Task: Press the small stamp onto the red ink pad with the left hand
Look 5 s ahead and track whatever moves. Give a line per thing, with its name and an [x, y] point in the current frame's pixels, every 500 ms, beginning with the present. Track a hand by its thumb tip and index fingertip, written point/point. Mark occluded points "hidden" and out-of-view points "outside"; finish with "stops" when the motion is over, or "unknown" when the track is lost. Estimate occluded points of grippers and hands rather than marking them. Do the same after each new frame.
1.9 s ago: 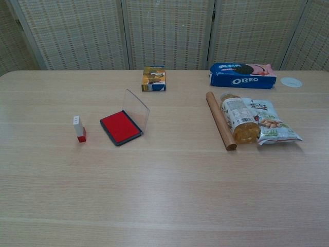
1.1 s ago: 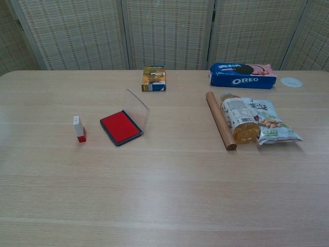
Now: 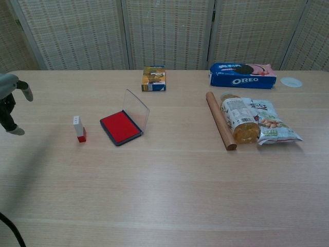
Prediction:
small white and red stamp: [80, 129] [80, 129] [80, 129] [80, 129] [80, 129] [80, 129] [80, 129] [80, 129] [82, 122] [93, 113] [107, 115]
left robot hand: [22, 133]/[31, 99] [33, 135]/[38, 107] [60, 137]/[65, 110] [69, 134]/[73, 109] [73, 134]/[77, 113] [76, 131]/[77, 117] [78, 132]/[79, 119] [78, 131]/[80, 119] [80, 124]/[82, 111] [91, 116]/[92, 103] [105, 117]/[108, 105]

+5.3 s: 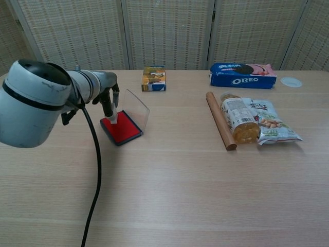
small white and red stamp: [114, 116] [117, 122] [117, 121] [109, 119] [88, 121] [81, 129] [82, 135] [84, 136] stops
left robot hand: [113, 119]/[116, 107] [117, 125]/[120, 112] [117, 124]/[120, 111] [107, 121]/[111, 109] [86, 123]/[89, 110] [77, 132]/[81, 119] [79, 137]/[83, 124] [80, 139]/[87, 120] [72, 132]/[83, 101] [38, 99]/[57, 45] outside

